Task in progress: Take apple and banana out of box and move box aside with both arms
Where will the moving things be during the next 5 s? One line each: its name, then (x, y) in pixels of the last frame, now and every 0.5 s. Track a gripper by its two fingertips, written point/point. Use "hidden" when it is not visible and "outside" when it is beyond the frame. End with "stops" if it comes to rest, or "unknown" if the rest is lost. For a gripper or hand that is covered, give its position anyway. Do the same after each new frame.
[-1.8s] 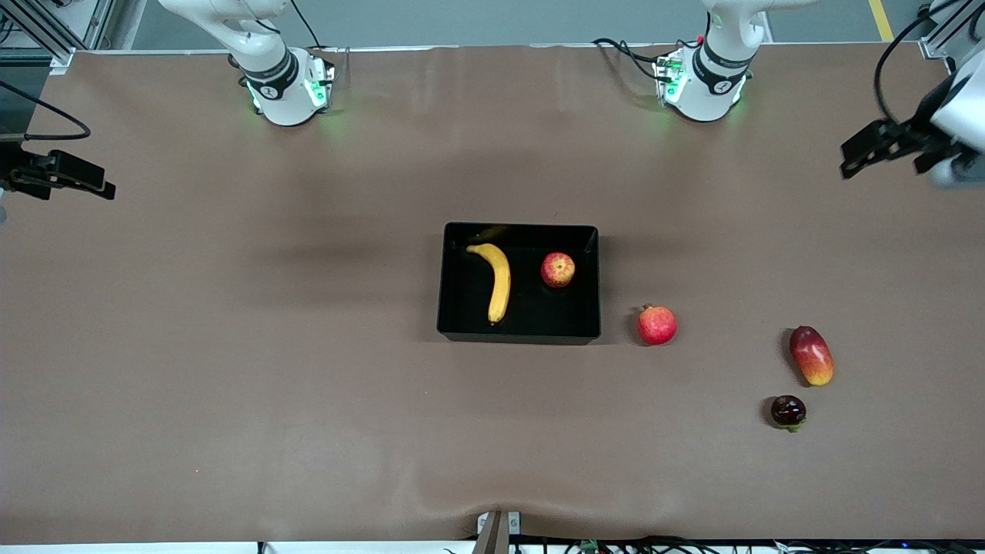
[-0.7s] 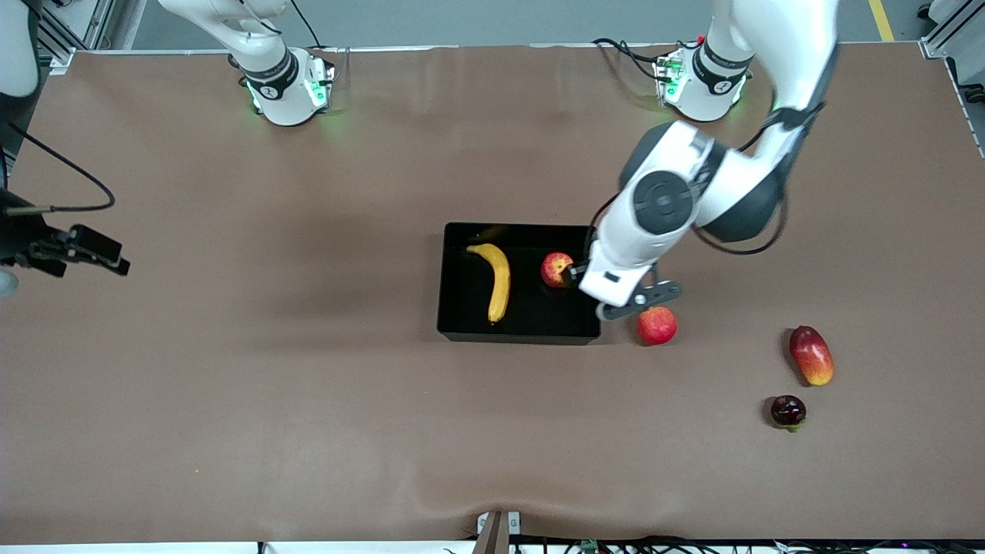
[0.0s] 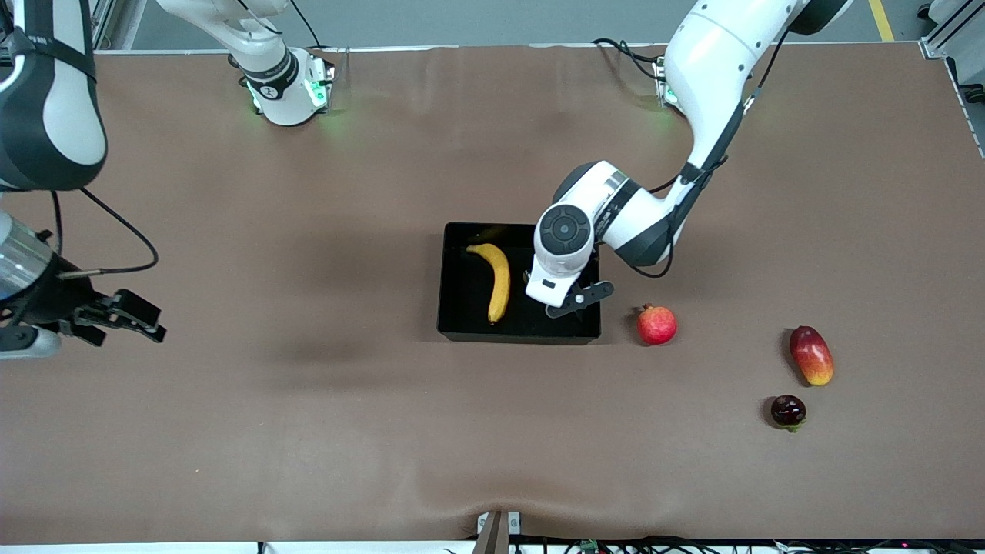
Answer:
red apple: hidden hidden hidden (684, 288) (771, 296) stops
robot's left gripper: (541, 281)/(579, 265) (543, 278)/(576, 264) (555, 295)/(585, 281) (696, 289)/(731, 271) (766, 311)/(795, 295) (760, 309)/(787, 295) (753, 308)/(787, 293) (718, 304)/(761, 287) (566, 274)/(609, 259) (499, 285)/(538, 273) (476, 294)/(512, 282)
robot's right gripper: (103, 340)/(160, 337) (129, 344)/(181, 341) (131, 344)/(182, 340) (148, 340)/(200, 335) (211, 324)/(261, 314) (264, 319)/(312, 305) (292, 311)/(338, 295) (292, 310)/(337, 297) (258, 318)/(304, 312) (235, 322)/(281, 318) (241, 318)/(286, 314)

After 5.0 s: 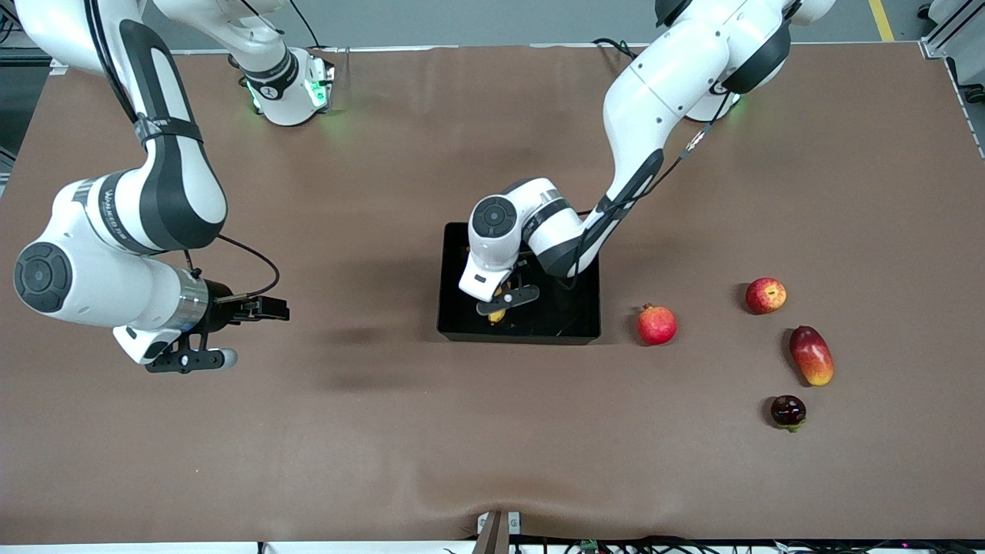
yellow banana: (494, 280) (515, 283) (556, 285) (602, 289) (678, 311) (728, 331) (716, 344) stops
black box: (519, 283) (518, 284) (518, 286) (517, 288) (517, 288) (517, 288) (517, 288) (517, 288) (497, 299) (420, 307) (321, 310)
robot's left gripper: (476, 293)/(513, 281) (483, 298)/(499, 293) (499, 297)/(516, 292) (609, 296)/(629, 289) (735, 318)/(755, 315) (722, 339)/(739, 339) (718, 358)/(746, 359) (792, 335)/(850, 333) (844, 251)/(914, 242) (838, 197)/(911, 188) (844, 171)/(913, 161)
robot's right gripper: (241, 318)/(286, 314) (242, 316)/(287, 312) (258, 313)/(303, 307) (292, 305)/(338, 294) (347, 305)/(391, 293) (407, 322)/(448, 311) (424, 314)/(462, 302) (435, 307)/(451, 302) (430, 320)/(432, 319) (342, 332)/(345, 332) (246, 334)/(248, 334)

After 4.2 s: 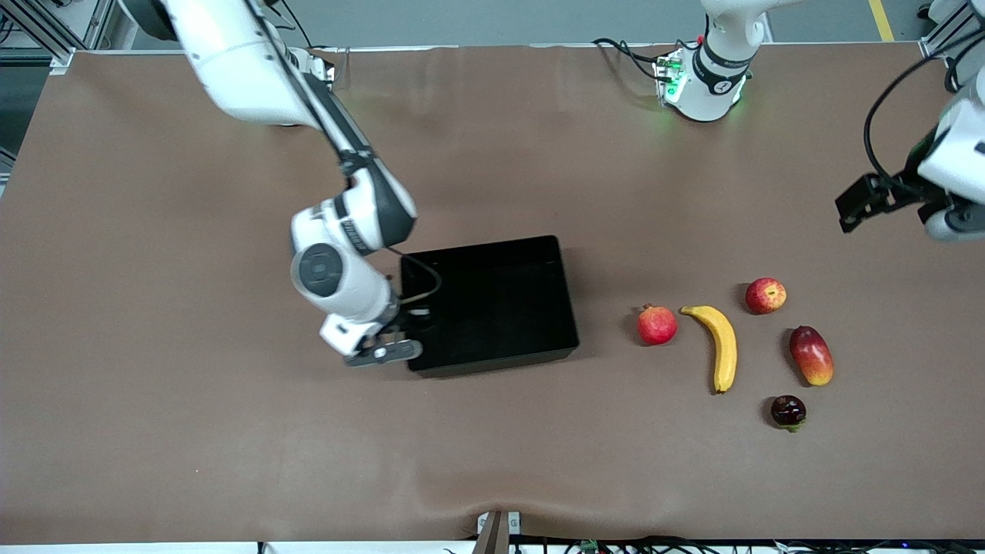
black box: (488, 305) (388, 308) (288, 311) (201, 314) stops
robot's left gripper: (846, 229)/(918, 220) (837, 183)/(908, 174) (844, 170)/(912, 161) (843, 170)/(912, 161) (836, 170)/(904, 161) (833, 170)/(900, 162) (837, 170)/(904, 162) (839, 170)/(906, 162) (838, 169)/(905, 161) (840, 166)/(908, 158) (844, 164)/(911, 155)
robot's right gripper: (411, 328)/(413, 327) (304, 333)/(306, 333) (221, 336)/(223, 336) (127, 325)/(129, 325) (107, 333)/(128, 332) (116, 341)/(153, 338) (192, 336)/(232, 335) (195, 312)/(240, 312) (146, 266)/(197, 265) (80, 207)/(138, 209) (68, 196)/(128, 200)

